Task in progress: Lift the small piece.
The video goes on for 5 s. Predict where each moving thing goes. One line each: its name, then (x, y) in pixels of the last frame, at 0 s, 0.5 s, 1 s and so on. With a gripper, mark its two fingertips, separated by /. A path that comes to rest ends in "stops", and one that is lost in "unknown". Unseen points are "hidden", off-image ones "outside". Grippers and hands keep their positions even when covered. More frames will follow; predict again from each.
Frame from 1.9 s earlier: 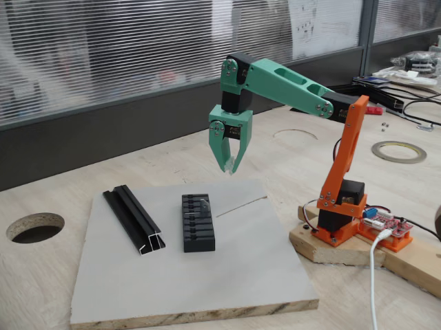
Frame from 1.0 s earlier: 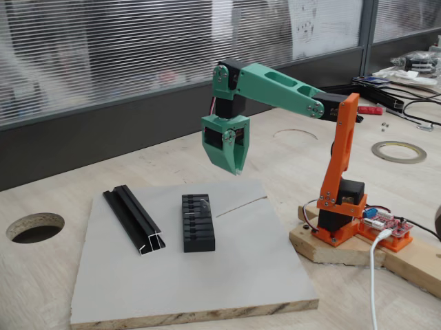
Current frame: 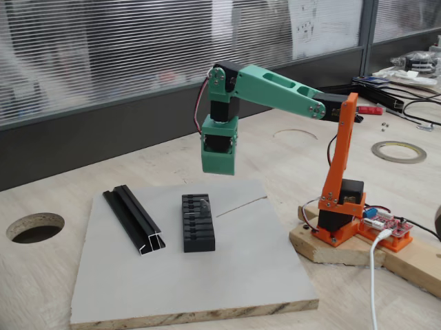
gripper: (219, 190)/(219, 190) (193, 200)/(193, 200) (187, 203)/(187, 203) (203, 206)/(203, 206) (204, 207)/(204, 207) (204, 207)/(204, 207) (204, 208)/(206, 203) (204, 209)/(208, 199) (207, 212)/(212, 203) (209, 213)/(214, 204) (213, 222)/(218, 213)

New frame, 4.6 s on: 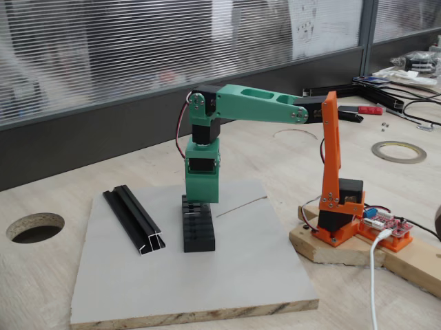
small metal bracket: (197, 208) hidden hidden hidden hidden hidden hidden hidden hidden (201, 195) (207, 189)
gripper: (209, 213)/(214, 204) (213, 222)/(217, 213) (206, 222)/(208, 213) (206, 222)/(208, 213) (208, 228)/(209, 219) (206, 225)/(208, 216) (205, 223)/(207, 214) (206, 222)/(206, 220) (206, 222)/(206, 220) (201, 207)/(202, 205) (201, 193)/(201, 191)

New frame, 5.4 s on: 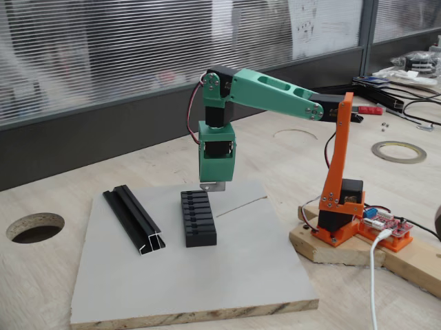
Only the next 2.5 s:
small metal bracket: (213, 184) (206, 175) stops
gripper: (218, 197)/(218, 195) (208, 185)/(209, 183) stops

